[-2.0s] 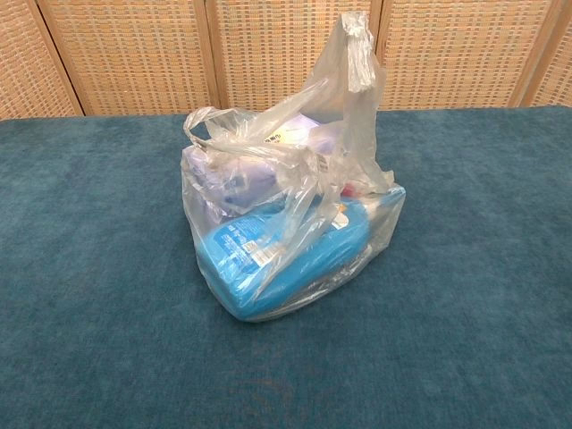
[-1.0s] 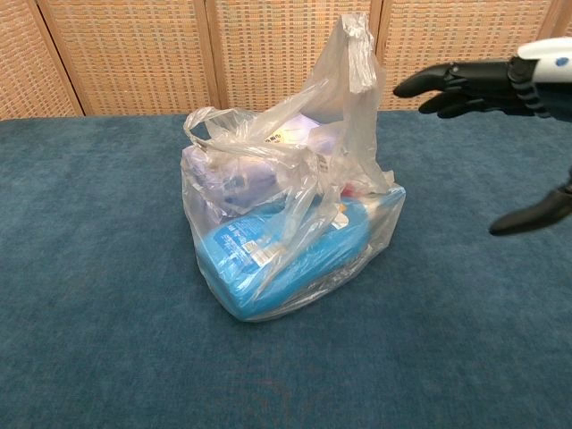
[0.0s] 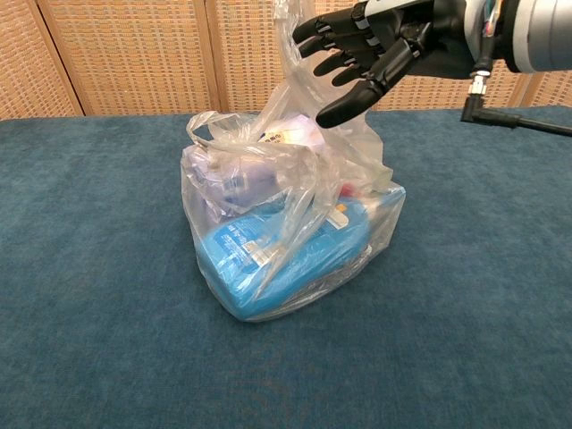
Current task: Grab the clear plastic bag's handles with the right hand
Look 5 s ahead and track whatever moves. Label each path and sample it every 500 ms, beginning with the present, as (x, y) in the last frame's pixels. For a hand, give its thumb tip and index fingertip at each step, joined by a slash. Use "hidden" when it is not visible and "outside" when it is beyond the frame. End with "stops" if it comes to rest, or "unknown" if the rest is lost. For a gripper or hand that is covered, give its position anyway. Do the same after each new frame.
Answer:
clear plastic bag of groceries: (289, 193) (289, 193) (289, 191) (289, 189) (289, 189) (289, 189) (289, 189) (289, 189) (287, 186) (285, 180) (283, 173)
right robot hand: (319, 121)/(295, 37) (288, 74)/(277, 38) (254, 9)/(247, 15) (264, 0)/(240, 0) (282, 0)/(256, 0) (295, 0)/(270, 0) (299, 0)/(277, 0) (308, 0)/(284, 1) (314, 0)/(291, 0) (312, 0)/(289, 0) (304, 0)/(277, 0)
left robot hand: outside outside outside outside (42, 19)/(76, 0) (164, 151)/(210, 90) (216, 156)/(238, 129) (224, 145)/(214, 131) (223, 90)/(211, 80) (231, 55)/(213, 55) outside

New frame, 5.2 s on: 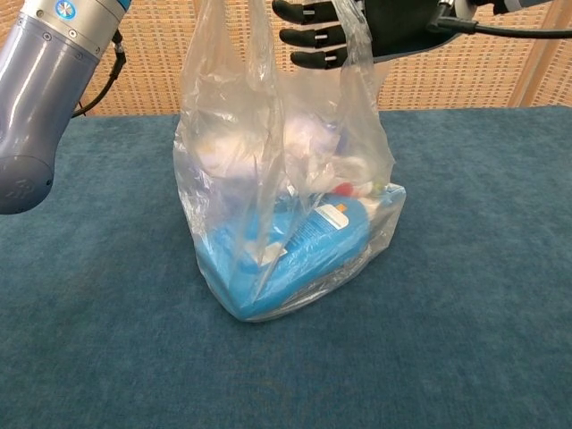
clear plastic bag of groceries: (282, 171) (281, 167) (281, 165) (281, 164) (284, 164) (285, 166) (286, 167) (287, 166) (287, 163) (284, 162) (288, 156)
right robot hand: (302, 0)/(273, 0) (291, 0)/(260, 0) (285, 0)/(254, 0) (278, 0)/(246, 0) (289, 0)/(255, 0) (309, 0)/(277, 2) (325, 0)/(298, 4) (333, 0)/(310, 3) (332, 0)/(311, 0) (324, 0)/(302, 0) outside

